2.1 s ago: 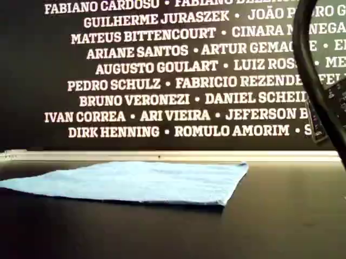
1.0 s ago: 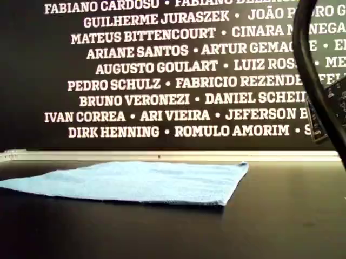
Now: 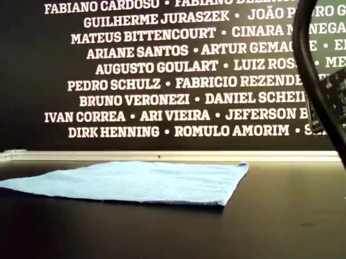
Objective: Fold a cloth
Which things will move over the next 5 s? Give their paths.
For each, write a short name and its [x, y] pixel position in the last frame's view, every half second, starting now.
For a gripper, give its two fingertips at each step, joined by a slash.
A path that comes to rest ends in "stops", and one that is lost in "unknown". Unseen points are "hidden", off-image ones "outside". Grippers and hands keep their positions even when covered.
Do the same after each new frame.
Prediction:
light blue cloth: [145, 182] [145, 182] [145, 182] [145, 182] [145, 182] [145, 182] [145, 182] [144, 181] [143, 181] [141, 182] [137, 185]
left gripper: outside outside outside outside outside outside [2, 188]/[21, 164] [3, 191]/[20, 169] [4, 190]/[11, 181] [0, 190]/[3, 183] outside
right gripper: outside outside outside [248, 137]/[249, 120] [202, 187]/[195, 169] [199, 200]/[192, 183] [200, 206]/[192, 189] [203, 205]/[198, 189] [204, 205]/[202, 197] [206, 205]/[204, 197] [232, 206]/[231, 199]

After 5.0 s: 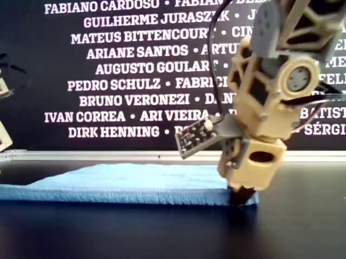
light blue cloth: [137, 185] [132, 186] [133, 188] [137, 180] [140, 173] [143, 170] [144, 171] [145, 172] [155, 168] [147, 175] [147, 175]
left gripper: outside outside outside outside [56, 155]/[59, 153] [58, 156]/[61, 154] [61, 158]/[64, 155] [64, 159]/[67, 156] [65, 158]/[70, 156] [68, 158]/[74, 145] [44, 96]/[56, 79]
right gripper: [232, 206]/[231, 199] [240, 196]/[238, 190] [243, 194]/[241, 181] [238, 173]/[236, 165] [233, 153]/[231, 148] [231, 145]/[228, 141] [229, 145]/[227, 141] [228, 146]/[225, 141] [231, 130]/[228, 126] [234, 130]/[227, 119] [248, 96]/[241, 85]

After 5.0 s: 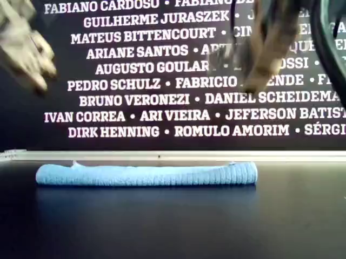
left gripper: [44, 96]/[56, 79] outside outside outside outside outside outside outside outside outside [52, 185]/[64, 164]
right gripper: [248, 96]/[241, 85] outside outside outside [335, 133]/[328, 114] [327, 136]/[320, 115] [298, 174]/[292, 159] [253, 164]/[247, 152] [247, 174]/[241, 160] [241, 184]/[236, 168] [239, 189]/[234, 174]

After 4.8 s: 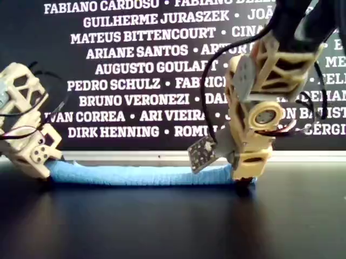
light blue cloth: [148, 175] [149, 175] [150, 175] [151, 177] [152, 179] [153, 178] [153, 178] [153, 183] [153, 189] [155, 190] [157, 191]
left gripper: [52, 185]/[65, 162] [52, 185]/[62, 168] [50, 185]/[58, 172] [42, 187]/[50, 176] [34, 189]/[41, 179] [27, 188]/[32, 179] [20, 185]/[26, 176] [10, 186]/[21, 175] [0, 186]/[16, 173] outside outside
right gripper: [238, 189]/[232, 173] [241, 189]/[236, 176] [245, 188]/[241, 179] [251, 185]/[248, 177] [258, 182]/[254, 175] [265, 176]/[262, 170] [272, 173]/[268, 166] [277, 181]/[270, 168] [282, 188]/[271, 170] [296, 150]/[287, 133] [311, 111]/[303, 96]

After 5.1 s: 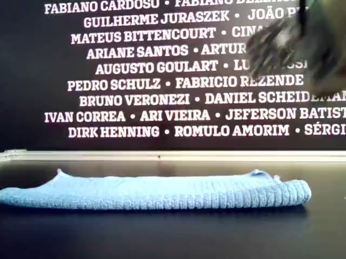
light blue cloth: [158, 192] [158, 192] [158, 192] [158, 192] [158, 192] [158, 192] [158, 192] [157, 192] [154, 191] [150, 191] [143, 189]
right gripper: [314, 104]/[306, 89] outside outside outside outside outside [309, 189]/[298, 159] [303, 201]/[292, 172] [289, 195]/[280, 173] [270, 179]/[264, 166] [236, 158]/[233, 153]

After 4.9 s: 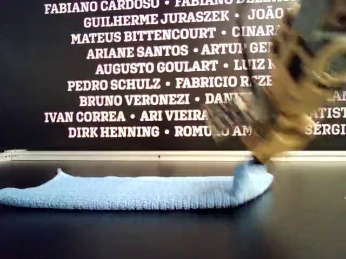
light blue cloth: [147, 191] [127, 183] [101, 175] [93, 178] [92, 181] stops
right gripper: [254, 165]/[251, 160] [161, 130]/[158, 125] [68, 136]/[65, 131] [44, 142]/[42, 133] [47, 140]/[43, 125] [136, 80]/[131, 64] outside outside outside outside outside

